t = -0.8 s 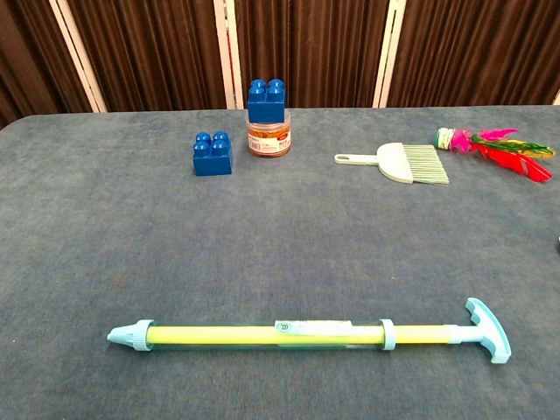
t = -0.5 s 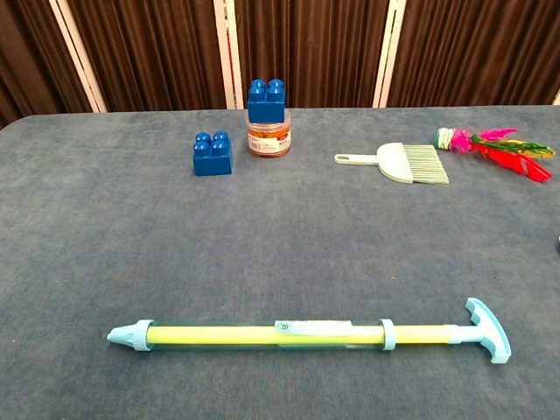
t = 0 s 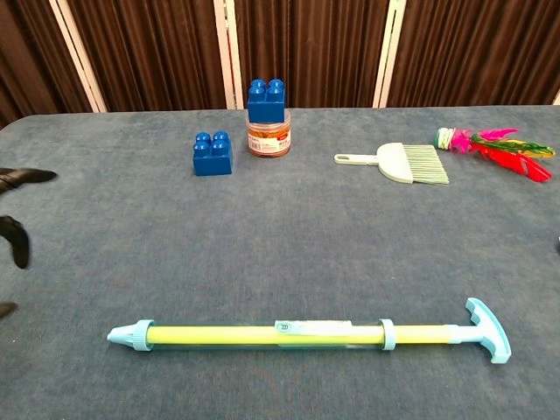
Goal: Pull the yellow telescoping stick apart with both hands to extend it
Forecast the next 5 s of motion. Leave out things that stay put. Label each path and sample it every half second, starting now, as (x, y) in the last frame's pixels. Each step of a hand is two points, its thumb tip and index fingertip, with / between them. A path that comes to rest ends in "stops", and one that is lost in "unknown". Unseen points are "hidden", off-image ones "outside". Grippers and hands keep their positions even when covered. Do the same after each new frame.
yellow telescoping stick with blue ends: (312, 334) (312, 334) (317, 334) (313, 313) (316, 301) (321, 299) (328, 298) (334, 288) (336, 261) (333, 234) (337, 213)
left robot hand: (16, 306)/(23, 266) (147, 359)/(158, 318) (175, 357)/(183, 322) (191, 338)/(196, 306) (201, 326)/(205, 296) (208, 325)/(211, 296) (215, 322)/(217, 294) (210, 317)/(213, 287) (191, 302)/(197, 269) (167, 280)/(173, 246) (134, 269)/(142, 232)
right robot hand: outside outside outside outside (529, 350)/(513, 301) (505, 328)/(483, 270) (460, 317)/(448, 276) (456, 296)/(456, 266) (489, 259)/(493, 227) (518, 224)/(522, 190) (543, 192)/(553, 162)

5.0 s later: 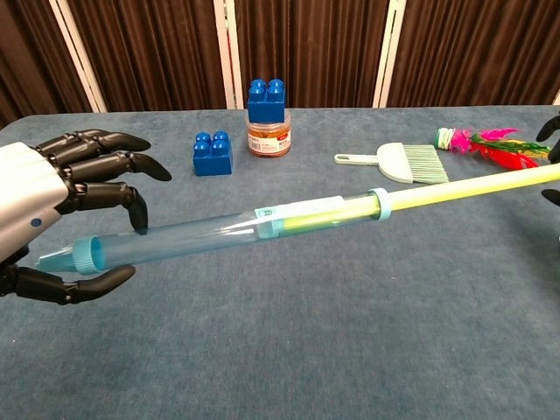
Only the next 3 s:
yellow telescoping stick with blue ends: (337, 213) (341, 205) (340, 205) (355, 205) (360, 239) (353, 237) (347, 230)
left robot hand: (134, 269)/(142, 232) (108, 275)/(117, 235) (95, 279)/(106, 238) (107, 276)/(116, 236) (112, 251)/(141, 163) (57, 224)/(74, 98) (16, 207)/(20, 63)
right robot hand: (543, 192)/(553, 162) (557, 178)/(558, 149) outside outside outside outside outside

